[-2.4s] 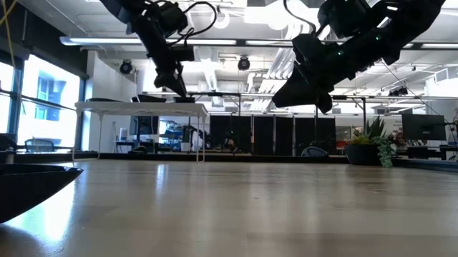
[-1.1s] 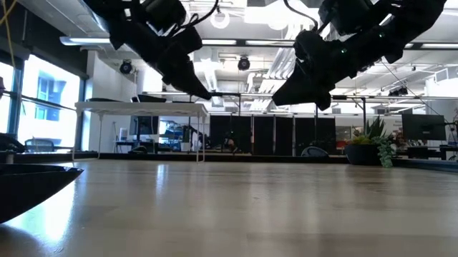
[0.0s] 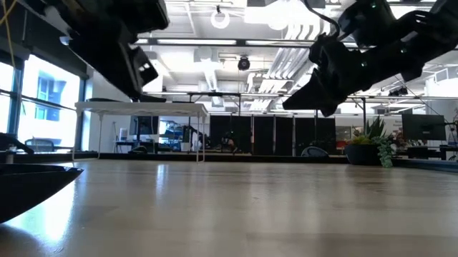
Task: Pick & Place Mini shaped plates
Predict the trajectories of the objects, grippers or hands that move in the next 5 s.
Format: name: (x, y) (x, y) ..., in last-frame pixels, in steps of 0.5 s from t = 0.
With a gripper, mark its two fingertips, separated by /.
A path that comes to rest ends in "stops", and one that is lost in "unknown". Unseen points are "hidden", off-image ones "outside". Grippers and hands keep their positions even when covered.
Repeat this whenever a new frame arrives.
black leaf-shaped dish: (11, 191) (11, 191) (11, 191) (9, 187) (35, 160) (88, 134) (102, 146) (93, 155) (94, 159) stops
robot's left gripper: (140, 97)/(137, 95) (58, 127)/(28, 105) (11, 181)/outside (3, 176)/outside (35, 138)/(34, 138) (121, 110)/(121, 110) (117, 140)/(117, 140) (112, 144)/(110, 144) (130, 125)/(129, 126) (119, 129)/(119, 129) (115, 126)/(115, 126)

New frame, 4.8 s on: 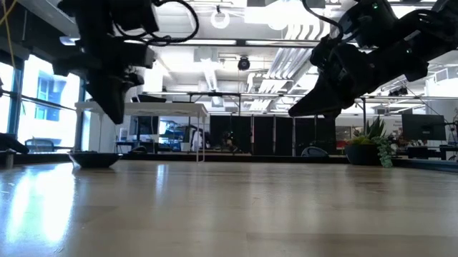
black leaf-shaped dish: (94, 159) (94, 159) (94, 159) (112, 139) (129, 119) (134, 87) (121, 66) (109, 85) (106, 91) stops
robot's left gripper: (119, 124)/(119, 124) (109, 141)/(103, 142) (94, 156)/(84, 158) (81, 162)/(80, 162) (115, 133)/(115, 133) (137, 76)/(137, 76) (118, 61)/(118, 61) (110, 81)/(110, 81) (106, 87)/(106, 87) stops

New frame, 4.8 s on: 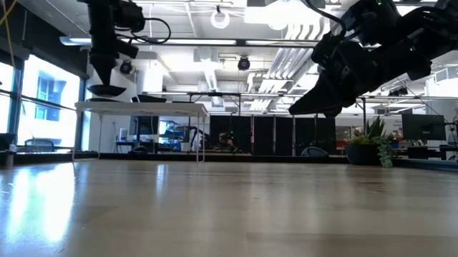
black leaf-shaped dish: (107, 91) (104, 97) (102, 101) stops
robot's left gripper: (107, 87)/(107, 87) (103, 95)/(103, 95) (103, 93)/(103, 95) (132, 73)/(132, 72) (186, 63)/(186, 63) (197, 82)/(197, 82) (202, 88)/(202, 88) stops
robot's right gripper: (290, 111)/(290, 111) (290, 111)/(290, 111) (290, 111)/(290, 111) (290, 111)/(290, 111) (291, 113)/(291, 113) (402, 155)/(401, 155) outside outside outside outside outside

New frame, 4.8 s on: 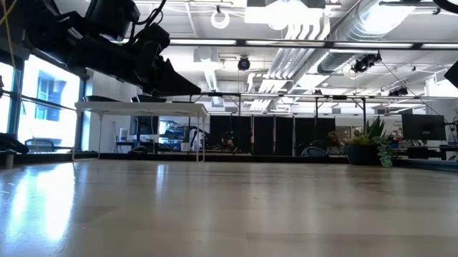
black star-shaped dish: hidden hidden (310, 129) (209, 131) (179, 147) (169, 156) (167, 157) stops
robot's left gripper: (201, 91)/(201, 91) (201, 91)/(201, 91) (190, 95)/(190, 95) (161, 80)/(161, 80) (155, 83)/(155, 83) (152, 98)/(152, 98) (154, 103)/(154, 103) (155, 98)/(155, 98) (164, 128)/(163, 128) (162, 148)/(159, 150) (167, 151)/(164, 155)
robot's right gripper: outside outside (312, 117)/(311, 118) (213, 121)/(213, 121) (183, 139)/(184, 139) (175, 127)/(178, 129) (190, 99)/(191, 99) (250, 85)/(250, 85) (273, 76)/(273, 77) stops

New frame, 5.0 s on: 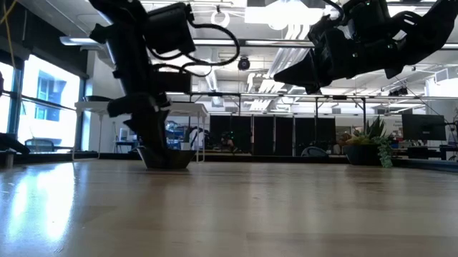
black star-shaped dish: (166, 158) (175, 158) (187, 120) (159, 61) (149, 75) (147, 91) (149, 97) (149, 100) stops
robot's left gripper: (167, 151)/(164, 155) (166, 154)/(166, 155) (176, 111)/(176, 111) (152, 53)/(152, 53) (147, 67)/(147, 67) (143, 82)/(143, 82) (144, 87)/(144, 87) (148, 79)/(149, 79) (163, 87)/(163, 87) (177, 85)/(178, 84) (174, 86)/(174, 86)
robot's right gripper: (274, 78)/(274, 78) (274, 78)/(274, 78) (275, 79)/(275, 79) (275, 80)/(275, 80) (275, 79)/(275, 80) (275, 80)/(275, 80) (275, 81)/(275, 81) (275, 81)/(275, 82) (278, 88)/(278, 88) (304, 77)/(304, 77) (333, 83)/(333, 83)

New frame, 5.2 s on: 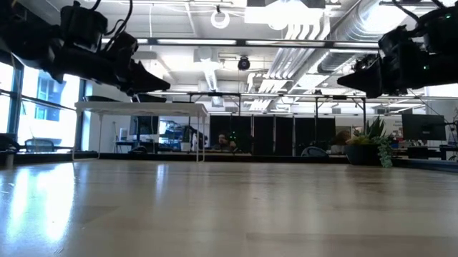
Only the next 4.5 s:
robot's left gripper: (171, 86)/(171, 86) (162, 82)/(162, 82) (146, 87)/(146, 87) (131, 92)/(131, 92) (128, 91)/(128, 91) stops
robot's right gripper: (338, 81)/(338, 81) (347, 71)/(347, 71) (349, 76)/(349, 76) stops

